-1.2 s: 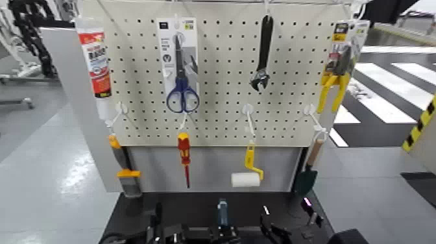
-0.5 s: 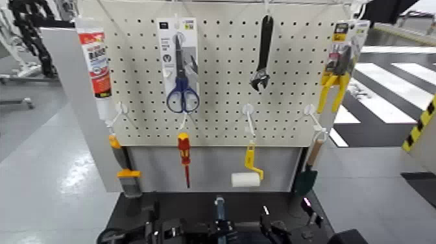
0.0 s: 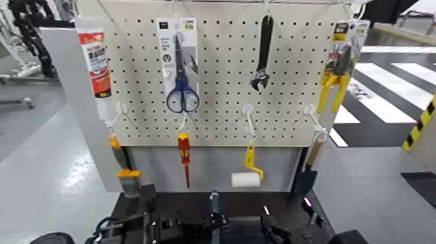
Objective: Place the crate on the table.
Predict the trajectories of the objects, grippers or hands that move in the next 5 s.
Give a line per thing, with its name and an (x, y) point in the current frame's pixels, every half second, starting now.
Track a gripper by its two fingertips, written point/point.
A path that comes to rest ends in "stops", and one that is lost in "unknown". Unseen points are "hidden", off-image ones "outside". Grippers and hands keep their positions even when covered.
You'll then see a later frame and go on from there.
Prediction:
blue crate with handle: (217, 237) (214, 234) (212, 230) (211, 226) stops
left gripper: (225, 218)/(222, 226) (223, 210)/(219, 217) (221, 202)/(217, 208) (221, 195)/(217, 201) (223, 192)/(219, 198) (221, 189)/(216, 199) (216, 181)/(209, 205) (211, 181)/(205, 211) (202, 186)/(196, 211) (186, 190)/(183, 211) (169, 195)/(169, 211)

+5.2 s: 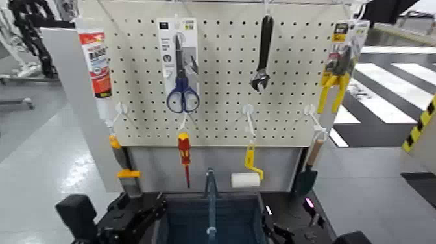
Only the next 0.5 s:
left gripper: (163, 196)/(164, 211) (154, 201)/(157, 220)

